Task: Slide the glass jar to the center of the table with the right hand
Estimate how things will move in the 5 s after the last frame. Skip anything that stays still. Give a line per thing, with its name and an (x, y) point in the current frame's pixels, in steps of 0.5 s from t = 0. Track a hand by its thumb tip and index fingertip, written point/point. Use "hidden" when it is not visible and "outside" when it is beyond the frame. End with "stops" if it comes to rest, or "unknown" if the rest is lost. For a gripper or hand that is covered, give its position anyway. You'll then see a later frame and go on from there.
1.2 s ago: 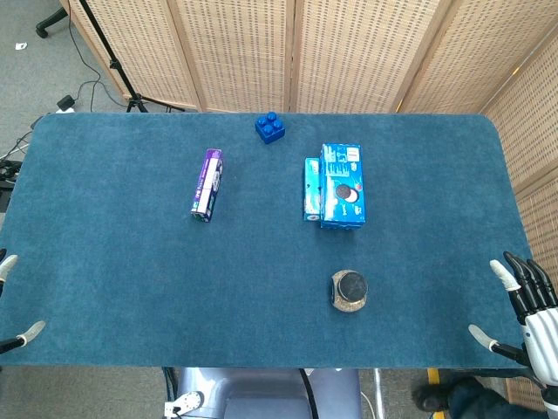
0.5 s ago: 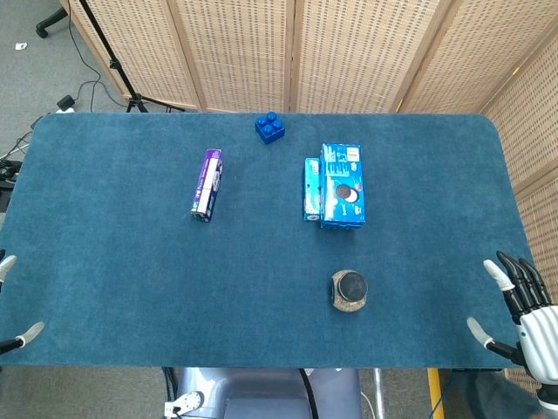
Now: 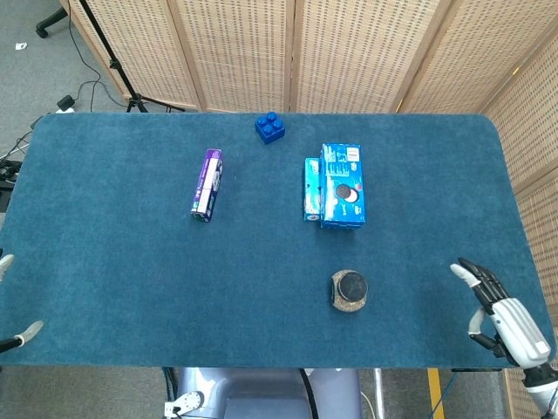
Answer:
glass jar with black lid: (350, 291) (350, 291) (350, 291) (343, 288) (322, 279) (300, 267) (282, 251) (267, 234) (257, 224) stops
left robot hand: (42, 322)/(13, 256) (41, 322)/(12, 255) (40, 321)/(11, 254) (40, 321)/(9, 253) (39, 319)/(9, 252) (38, 317)/(7, 250) (36, 314)/(3, 247) (33, 311)/(1, 245) (32, 309)/(0, 242) (40, 299)/(11, 232) (70, 278)/(55, 212)
right robot hand: (479, 311)/(451, 266) (449, 318)/(416, 289) (420, 323)/(387, 300) (391, 322)/(359, 302) (364, 315)/(331, 295) (331, 304)/(302, 284) (303, 289)/(277, 269) (281, 277)/(256, 253) (267, 271)/(244, 246) (296, 265)/(276, 230) (382, 257)/(382, 201)

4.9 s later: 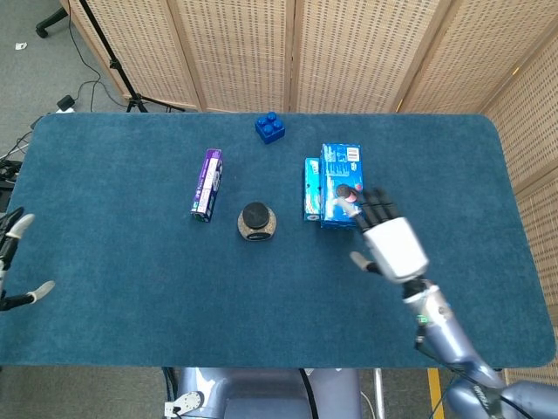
glass jar with black lid: (256, 221) (256, 221) (256, 221) (256, 221) (256, 221) (262, 208) (264, 197) (267, 190) stops
left robot hand: (53, 283)/(33, 216) (136, 262)/(140, 197) (215, 247)/(236, 187) (251, 244)/(268, 187) (253, 237)/(267, 184) (262, 226)/(277, 174) (261, 210)/(275, 158) (261, 202)/(271, 148) (246, 197)/(255, 139) (176, 211)/(169, 147) (90, 236)/(66, 168)
right robot hand: (351, 254)/(338, 200) (476, 271)/(518, 208) (491, 284)/(533, 220) (495, 283)/(535, 218) (493, 284)/(532, 218) (493, 282)/(532, 216) (497, 277)/(537, 211) (492, 277)/(530, 211) (488, 281)/(524, 216) (486, 285)/(519, 220) (487, 288)/(518, 223)

